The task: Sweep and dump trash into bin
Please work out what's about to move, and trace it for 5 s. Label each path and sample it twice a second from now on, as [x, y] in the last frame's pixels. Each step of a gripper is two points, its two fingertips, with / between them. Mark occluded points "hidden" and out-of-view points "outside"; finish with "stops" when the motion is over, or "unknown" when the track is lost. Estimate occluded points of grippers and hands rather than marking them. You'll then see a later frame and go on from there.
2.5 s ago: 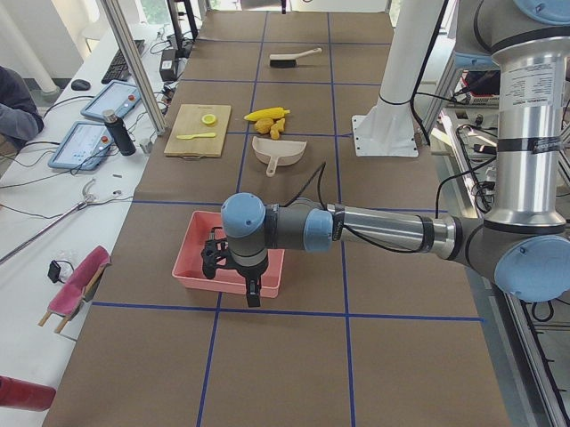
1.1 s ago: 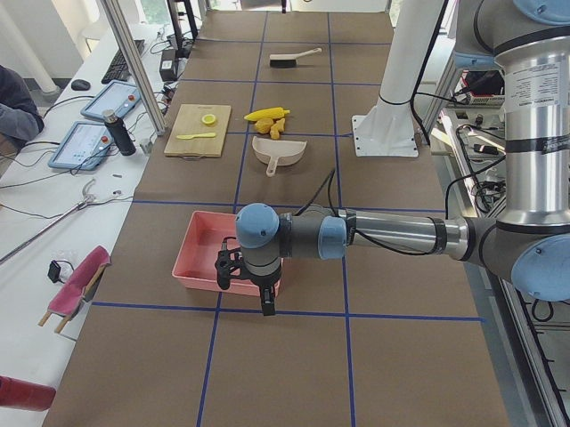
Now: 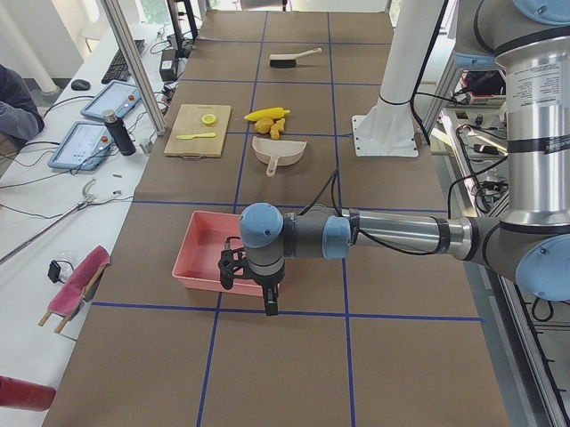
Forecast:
robot's left gripper: [272, 308]/[270, 276] [274, 309]/[272, 277] [274, 310]/[272, 278] [271, 311]/[269, 279] [265, 308]/[265, 276] [265, 308]/[265, 276] [265, 307]/[264, 276] [259, 306]/[260, 275] [236, 266]/[247, 240] [233, 209]/[249, 190] [255, 176]/[273, 161]
robot's right gripper: [289, 17]/[288, 9] [288, 13]/[288, 6] [281, 13]/[281, 6] [275, 24]/[276, 17] [286, 42]/[286, 36] [300, 54]/[300, 48] [310, 59]/[309, 52] [312, 63]/[311, 55] stops

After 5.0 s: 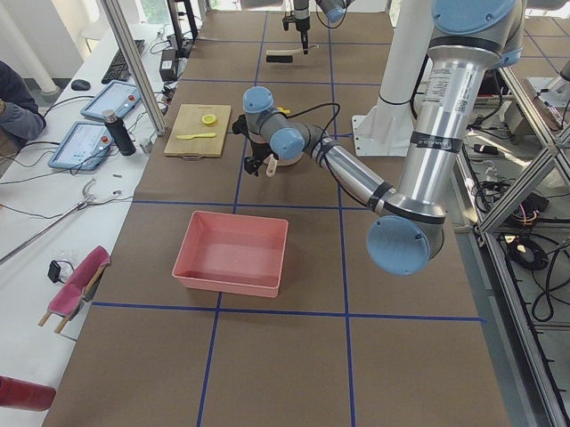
beige hand brush with black bristles: [289, 54] [274, 50] [268, 56] [262, 63] [262, 67] [263, 74] [262, 88] [264, 99] [269, 107] [275, 115] [279, 121]
yellow corn cob: [266, 114] [266, 114] [266, 114] [266, 114] [266, 114] [266, 114] [266, 114] [266, 116] [267, 121] [267, 126] [270, 132]
brown toy potato: hidden hidden hidden hidden hidden [264, 125] [264, 125] [263, 127] [262, 131] [261, 134] [259, 139]
robot's left gripper: [256, 174]/[275, 160] [254, 167]/[277, 160] [248, 170]/[273, 168] [255, 162]/[279, 161] [264, 163]/[286, 162] [264, 164]/[286, 163] [261, 165]/[283, 164] [266, 167]/[288, 167] stops
robot's right gripper: [309, 59]/[309, 57] [297, 55]/[297, 53] [285, 60]/[284, 57] [284, 67]/[283, 64] [283, 68]/[283, 64] [289, 83]/[289, 79] [282, 96]/[281, 92] [288, 104]/[287, 100] [296, 111]/[295, 107] [297, 119]/[297, 116] [300, 125]/[300, 122]

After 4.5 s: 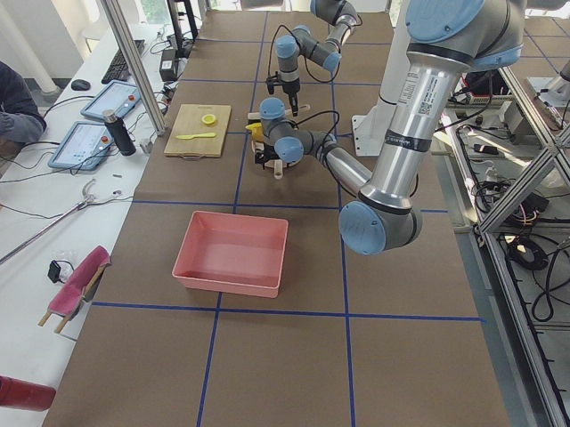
beige hand brush with black bristles: [275, 115] [278, 120] [278, 123] [276, 123] [271, 117] [267, 116] [264, 123] [264, 125] [263, 128] [262, 123] [261, 97]
yellow corn cob: [267, 126] [270, 132] [269, 135] [269, 137] [268, 138] [267, 138] [265, 139] stops
brown toy potato: [261, 134] [259, 139] [260, 144] [261, 147] [260, 147] [260, 148] [259, 149] hidden hidden hidden hidden
robot's right gripper: [297, 119]/[297, 116] [300, 125]/[300, 122] [301, 129]/[301, 126] [299, 131]/[299, 129] [292, 127]/[293, 125] [290, 120]/[290, 118] [285, 129]/[284, 126] [283, 138]/[283, 135] [284, 143]/[284, 141] [284, 126]/[284, 124] [288, 95]/[288, 93]

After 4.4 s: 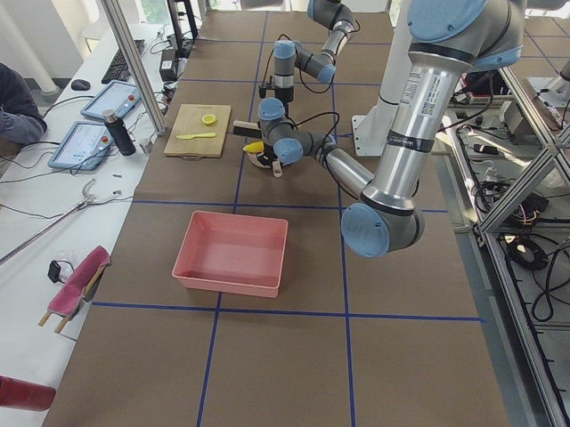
beige hand brush with black bristles: [263, 130] [262, 104] [261, 78] [260, 58] [262, 53] [265, 50] [271, 47] [275, 46] stops
robot's left gripper: [276, 167]/[277, 167] [275, 165]/[276, 165] [275, 161]/[275, 161] [274, 155]/[275, 155] [275, 156]/[275, 155] [275, 158]/[276, 158] [275, 162]/[276, 162] [275, 159]/[276, 158] [275, 153]/[276, 153] [274, 156]/[275, 156] [274, 163]/[275, 163]
robot's right gripper: [286, 136]/[286, 134] [287, 102]/[287, 99] [286, 80]/[286, 77] [283, 65]/[283, 63] [285, 60]/[285, 57] [289, 57]/[289, 54] [295, 53]/[295, 50] stops

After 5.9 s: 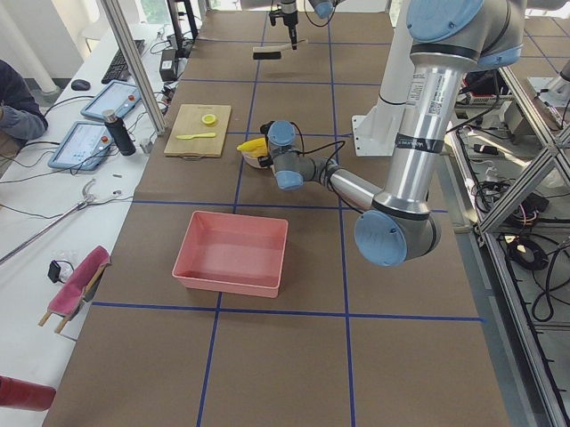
beige hand brush with black bristles: [276, 51] [276, 54] [275, 57] [276, 60] [278, 62] [279, 64] stops
beige dustpan: [268, 157] [268, 158] [268, 158] [261, 160] [247, 163] [233, 167] [229, 192] [228, 222] [226, 247] [223, 268] [223, 266]
yellow corn cob: [259, 144] [259, 144] [258, 144] [251, 145] [237, 147] [223, 149] [219, 173] [217, 202] [220, 221] [226, 233] [228, 235]
brown toy potato: [261, 151] [261, 152] [260, 152] [254, 154] [242, 157] [231, 160] [229, 183] [230, 212] hidden hidden hidden
robot's left gripper: [269, 166]/[281, 163] [267, 173]/[284, 169] [274, 172]/[279, 171] [276, 168]/[276, 168] [272, 163]/[272, 163] [254, 178]/[254, 178] [250, 202]/[250, 202] [253, 235]/[253, 235] [255, 262]/[255, 262] [252, 281]/[252, 281] [247, 287]/[247, 287]
robot's right gripper: [298, 54]/[298, 52] [297, 58]/[296, 56] [296, 61]/[296, 59] [297, 63]/[297, 61] [298, 65]/[298, 63] [300, 67]/[300, 64] [301, 68]/[300, 63] [298, 65]/[297, 56] [283, 47]/[282, 38] [275, 29]/[275, 20] [279, 24]/[281, 17]

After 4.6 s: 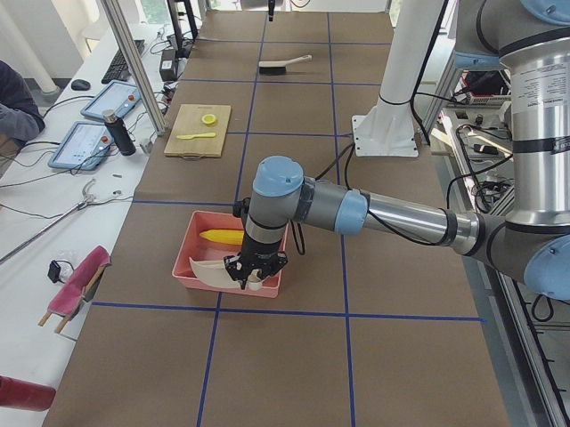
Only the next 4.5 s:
beige dustpan: [223, 274] [223, 263] [230, 237] [241, 202] [251, 167] [273, 153] [281, 148] stops
robot's left gripper: [250, 285]/[250, 285] [247, 284]/[248, 284] [249, 251]/[249, 251] [248, 213]/[249, 213] [259, 187]/[259, 187] [277, 167]/[277, 167] [281, 163]/[281, 163] [278, 162]/[279, 162] [265, 158]/[286, 159] [238, 175]/[263, 173]
robot's right gripper: [275, 27]/[276, 18] [281, 24]/[282, 16] [282, 24]/[283, 17] [285, 17]/[287, 10] [287, 14]/[288, 6] stops

